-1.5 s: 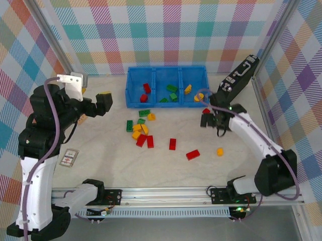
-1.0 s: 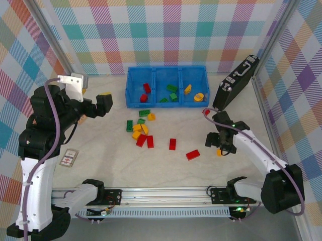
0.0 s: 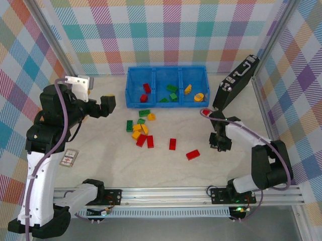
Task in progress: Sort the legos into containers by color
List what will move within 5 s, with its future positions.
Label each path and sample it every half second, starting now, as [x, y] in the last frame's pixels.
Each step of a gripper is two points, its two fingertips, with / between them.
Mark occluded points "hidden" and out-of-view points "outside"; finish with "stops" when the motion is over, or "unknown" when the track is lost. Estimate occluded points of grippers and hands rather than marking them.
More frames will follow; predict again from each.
robot's left gripper: [90, 92]/[112, 96] [96, 90]/[117, 95] [103, 92]/[123, 97] [110, 102]/[127, 102] [119, 118]/[133, 117] [121, 121]/[133, 121] [123, 124]/[133, 123] [127, 123]/[132, 123] [153, 87]/[159, 88] [169, 87]/[173, 88] [161, 84]/[169, 84]
robot's right gripper: [216, 148]/[220, 149] [205, 93]/[209, 93] [193, 87]/[199, 86] [187, 91]/[198, 88] [186, 87]/[200, 81] [192, 97]/[207, 92] [190, 101]/[205, 96] [190, 102]/[204, 97] [194, 114]/[212, 110] [196, 128]/[212, 124] [195, 132]/[211, 130]

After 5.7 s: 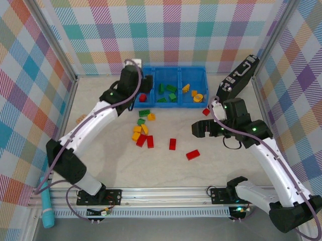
long green lego brick: [144, 113] hidden hidden hidden hidden hidden hidden hidden hidden hidden [166, 99]
robot's left gripper: [133, 77]/[148, 78] [134, 107]/[149, 108] [138, 110]/[152, 109] [137, 110]/[151, 109] [137, 112]/[151, 111] [138, 112]/[148, 111] [133, 113]/[143, 112] [151, 91]/[162, 91] [164, 87]/[174, 86] [162, 91]/[173, 90] [162, 88]/[171, 87]
robot's right gripper: [193, 128]/[209, 126] [190, 125]/[206, 122] [189, 123]/[205, 121] [188, 124]/[204, 121] [187, 124]/[203, 122] [187, 124]/[203, 122] [188, 127]/[203, 125] [188, 127]/[203, 125] [191, 128]/[207, 124] stops

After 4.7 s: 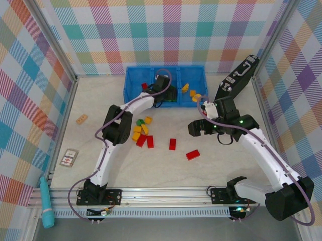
small green lego brick: [140, 123] [140, 123] [140, 123] [140, 123] hidden hidden hidden [138, 123] [137, 122] [143, 113] [156, 98]
robot's left gripper: [162, 93]/[172, 92] [164, 81]/[172, 80] [150, 85]/[158, 85] [132, 109]/[141, 113] [131, 119]/[141, 122] [133, 117]/[143, 121] [132, 117]/[141, 121] [133, 117]/[141, 120] [134, 119]/[139, 121] [134, 104]/[140, 104] [151, 86]/[156, 86]

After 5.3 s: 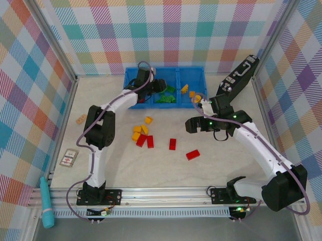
small green lego brick: [164, 89] [166, 93] [167, 97] stops
long red lego brick: [150, 142] [150, 142] [150, 142] [150, 142] [150, 142] hidden hidden hidden hidden hidden [139, 94]
robot's left gripper: [159, 86]/[164, 85] [160, 85]/[166, 82] [136, 83]/[146, 82] [127, 133]/[137, 133] [142, 145]/[152, 145] [146, 147]/[156, 148] [148, 146]/[154, 146] [148, 140]/[153, 141] [139, 100]/[144, 100] [134, 95]/[140, 95] [135, 92]/[143, 90]
robot's right gripper: [187, 127]/[203, 124] [188, 128]/[204, 126] [189, 128]/[205, 125] [190, 129]/[206, 126] [190, 131]/[205, 129] [190, 132]/[205, 129] [189, 132]/[204, 129] [189, 132]/[204, 129] [185, 135]/[200, 134] [178, 138]/[193, 137] [172, 141]/[188, 140]

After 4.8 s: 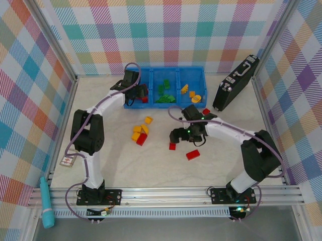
long red lego brick: [173, 144] [173, 144] [173, 144] [175, 144] [171, 128] hidden hidden hidden hidden [141, 86] [141, 86]
robot's left gripper: [134, 92]/[142, 91] [128, 89]/[138, 88] [108, 96]/[120, 95] [88, 112]/[103, 111] [80, 120]/[97, 120] [77, 124]/[94, 125] [77, 126]/[94, 127] [77, 125]/[95, 127] [77, 124]/[95, 127] [78, 120]/[98, 123] [80, 119]/[100, 123]
robot's right gripper: [173, 141]/[188, 140] [172, 140]/[188, 138] [167, 140]/[182, 138] [170, 143]/[178, 142] [168, 126]/[173, 124] [143, 91]/[147, 88] [136, 90]/[139, 86] [133, 91]/[137, 82] [136, 87]/[143, 74] [185, 94]/[199, 85] [204, 114]/[216, 114]

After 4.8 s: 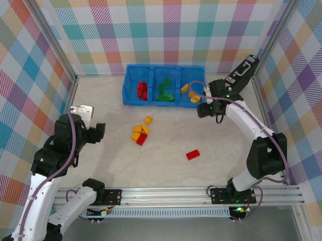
robot's left gripper: [79, 119]/[100, 123] [82, 119]/[102, 123] [85, 118]/[105, 122] [87, 118]/[107, 122] [88, 117]/[108, 121] [88, 117]/[107, 121] [86, 117]/[106, 121] [85, 117]/[105, 121] [84, 117]/[104, 121] [82, 118]/[103, 121] [80, 118]/[102, 122]
robot's right gripper: [201, 113]/[213, 110] [206, 113]/[218, 115] [203, 114]/[216, 116] [201, 113]/[214, 113] [201, 110]/[211, 109] [201, 109]/[210, 108] [202, 110]/[209, 109] [203, 112]/[210, 111] [203, 117]/[210, 116] [204, 118]/[209, 117] [178, 84]/[183, 82]

